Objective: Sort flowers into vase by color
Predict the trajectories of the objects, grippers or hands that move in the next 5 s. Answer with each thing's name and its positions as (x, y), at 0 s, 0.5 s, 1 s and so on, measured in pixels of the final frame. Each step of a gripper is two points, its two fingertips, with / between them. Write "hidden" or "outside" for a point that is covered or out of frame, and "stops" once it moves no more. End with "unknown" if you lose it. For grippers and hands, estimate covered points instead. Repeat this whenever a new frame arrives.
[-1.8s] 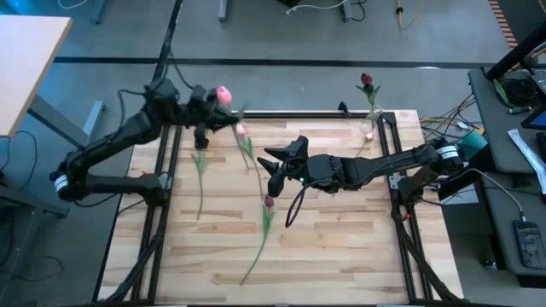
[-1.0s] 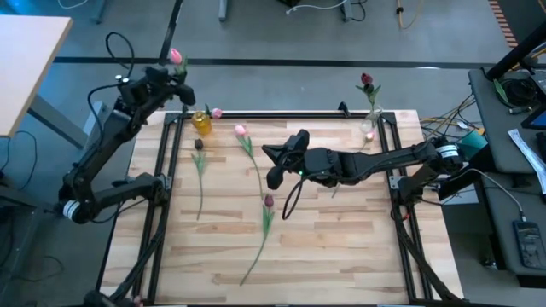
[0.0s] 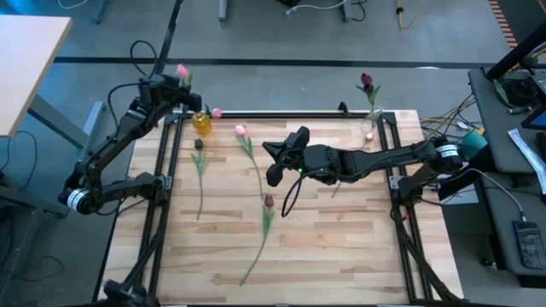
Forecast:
pink tulip: (189, 91) (198, 98) (206, 104) stops
black tulip: (200, 176) (200, 176) (200, 176) (200, 176) (200, 176) (200, 176) (200, 176) (200, 176) (207, 171) (227, 139) (254, 125)
robot's left gripper: (190, 87)/(190, 87) (190, 92)/(196, 95) (187, 98)/(194, 102) (184, 126)/(189, 129) (194, 151)/(199, 153) (195, 169)/(200, 169) (195, 170)/(204, 171) (200, 173)/(203, 173) (210, 167)/(210, 167) (229, 141)/(229, 141) (256, 132)/(256, 133)
robot's right gripper: (264, 142)/(264, 142) (262, 144)/(262, 144) (266, 141)/(266, 141) (276, 136)/(276, 136) (291, 126)/(291, 126) (291, 129)/(291, 129) (291, 129)/(291, 129) (291, 129)/(291, 129) (291, 129)/(291, 129) (286, 131)/(286, 131) (273, 129)/(275, 123)

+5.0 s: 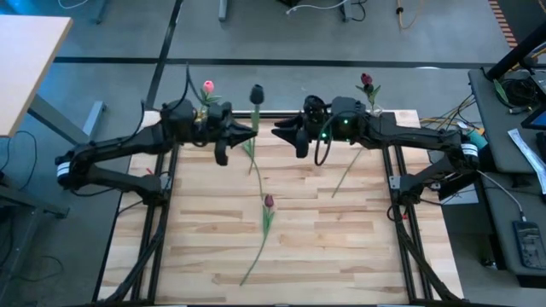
black tulip: (254, 125) (276, 119) (281, 119) (326, 104) (349, 104) (371, 104) (386, 101) (401, 98) (404, 96) (400, 95) (395, 95)
robot's left gripper: (256, 132)/(256, 133) (275, 129)/(275, 129) (281, 128)/(280, 129) (269, 127)/(269, 133) (259, 125)/(260, 131) (255, 120)/(256, 126) (252, 115)/(253, 121) stops
robot's right gripper: (273, 129)/(275, 123) (273, 123)/(275, 114) (275, 117)/(275, 117) (320, 103)/(320, 102) (351, 105)/(351, 105) (368, 105)/(368, 105) (378, 89)/(378, 89) (407, 83)/(407, 83) (397, 83)/(397, 83) (395, 78)/(395, 78) (394, 83)/(394, 83)

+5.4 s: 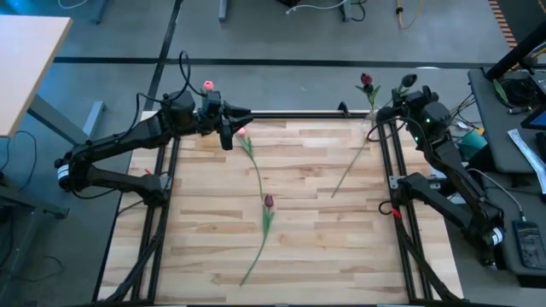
black tulip: (393, 99) (386, 107) (381, 112) (375, 113) stops
pink tulip: (253, 159) (253, 159) (253, 159) (253, 159) (253, 159) (253, 159) (253, 159) (253, 159) (253, 159) (255, 155) (249, 137)
robot's left gripper: (250, 112)/(252, 118) (250, 112)/(252, 118) (248, 113)/(250, 119) (247, 114)/(249, 120) (248, 122)/(249, 126) (260, 152)/(260, 152) (256, 157)/(258, 157) (248, 157)/(257, 155) (249, 155)/(256, 154) (255, 154)/(255, 154) (262, 138)/(262, 138)
robot's right gripper: (391, 89)/(392, 88) (388, 92)/(393, 90) (387, 98)/(395, 96) (394, 93)/(408, 90) (396, 81)/(406, 77) (399, 87)/(400, 87) (397, 89)/(397, 89) (391, 101)/(391, 101) (380, 121)/(380, 120) (378, 131)/(378, 131) (373, 127)/(373, 127)

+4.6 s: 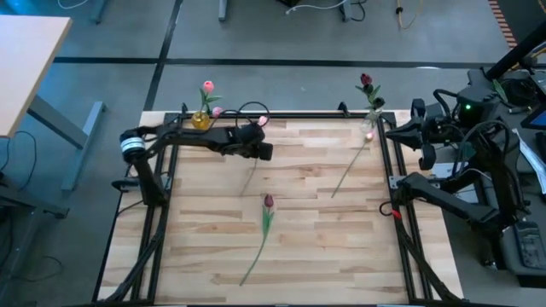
pink tulip: (256, 153) (247, 133) (233, 115) (203, 106) (182, 89) (182, 82) (186, 82) (189, 88) (194, 97) (198, 105) (206, 109)
robot's left gripper: (258, 151)/(258, 152) (263, 134)/(263, 134) (235, 121)/(235, 121) (206, 109)/(206, 109) (187, 92)/(187, 92) (187, 82)/(187, 82) (191, 82)/(191, 82) (192, 89)/(192, 89) (197, 99)/(198, 99) (194, 105)/(199, 107) (191, 113)/(196, 116)
robot's right gripper: (378, 131)/(378, 131) (371, 125)/(371, 125) (368, 114)/(368, 114) (344, 109)/(344, 109) (328, 104)/(328, 104) (322, 98)/(322, 97) (322, 92)/(322, 92) stops

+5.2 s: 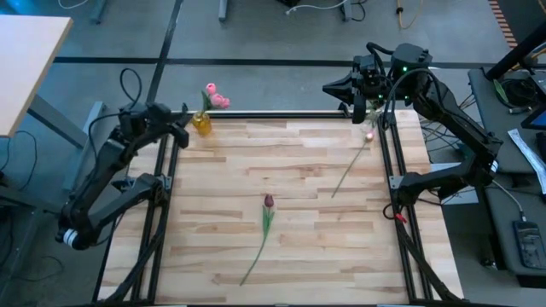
dark red tulip: (263, 237) (263, 237) (263, 237) (263, 237) (263, 237) (266, 236) (273, 235) (282, 185) (326, 114) (372, 70) (380, 65)
robot's left gripper: (185, 114)/(190, 118) (183, 129)/(184, 131) (190, 143)/(190, 143) (195, 149)/(195, 149) (198, 149)/(198, 149) (198, 150)/(198, 150) (198, 149)/(198, 149) (196, 147)/(196, 147) (196, 135)/(196, 135) (199, 121)/(199, 121) (199, 118)/(199, 118)
robot's right gripper: (323, 89)/(323, 89) (306, 130)/(306, 130) (282, 179)/(282, 179) (270, 209)/(270, 209) (264, 223)/(273, 220) (264, 219)/(271, 217) (267, 217)/(268, 216) (271, 172)/(271, 172) (320, 99)/(320, 99) (373, 55)/(373, 55) (389, 44)/(389, 44)

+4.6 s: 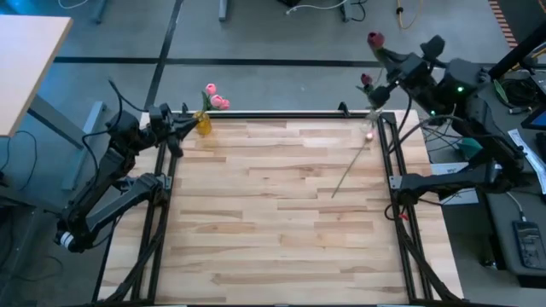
dark red tulip: (381, 63) (380, 65) (379, 67) (378, 71) (376, 78) (375, 83) (373, 89) (373, 93) (373, 96) stops
robot's left gripper: (200, 120)/(200, 120) (199, 118)/(199, 118) (198, 118)/(198, 118) (198, 119)/(198, 119) (198, 118)/(198, 118) (198, 118)/(198, 118) (197, 119)/(197, 119) (196, 119)/(196, 119) (196, 119)/(196, 119) (204, 121)/(204, 121) (233, 137)/(233, 137)
robot's right gripper: (379, 51)/(379, 51) (389, 45)/(389, 45) (385, 51)/(385, 51) (381, 63)/(381, 63) (381, 67)/(381, 67) (379, 74)/(379, 74) (378, 78)/(379, 78) (374, 81)/(381, 79) (376, 80)/(386, 78) (375, 73)/(383, 70) (354, 87)/(354, 87)

